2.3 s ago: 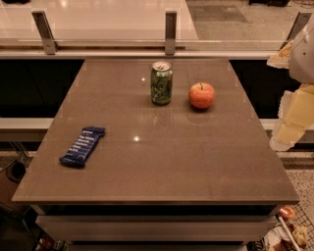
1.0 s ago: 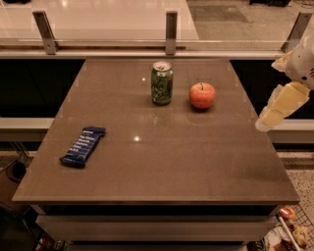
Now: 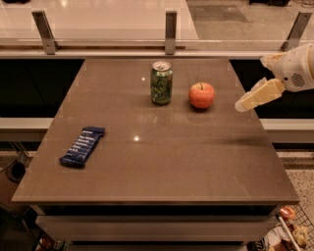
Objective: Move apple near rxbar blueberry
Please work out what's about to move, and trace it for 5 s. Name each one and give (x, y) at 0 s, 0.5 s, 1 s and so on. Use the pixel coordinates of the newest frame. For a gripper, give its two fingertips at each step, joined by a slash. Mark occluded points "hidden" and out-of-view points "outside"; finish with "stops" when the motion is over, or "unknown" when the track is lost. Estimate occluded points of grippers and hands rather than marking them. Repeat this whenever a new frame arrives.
gripper with yellow padded fingers: (237, 107)/(261, 59) (226, 111)/(247, 69) (218, 113)/(237, 73) (211, 111)/(229, 74) (203, 107)/(221, 71) (197, 105)/(215, 70) (195, 106)/(214, 73) (196, 108)/(216, 76) (195, 107)/(211, 82) (195, 102)/(204, 88) (194, 102)/(203, 87)

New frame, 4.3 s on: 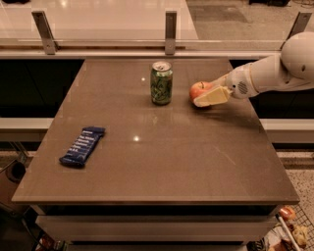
red apple: (203, 94) (202, 94) (199, 94) (197, 94) (194, 94) (182, 103) (171, 112) (152, 116) (136, 122) (124, 129) (119, 133)
gripper with yellow padded fingers: (195, 102)/(204, 88) (195, 102)/(203, 87) (192, 103)/(201, 87) (190, 103)/(198, 87) (187, 104)/(196, 87) (176, 115)/(183, 95) (164, 126)/(171, 104) (145, 131)/(153, 107) (130, 138)/(136, 112) (117, 146)/(124, 119) (113, 149)/(119, 123)

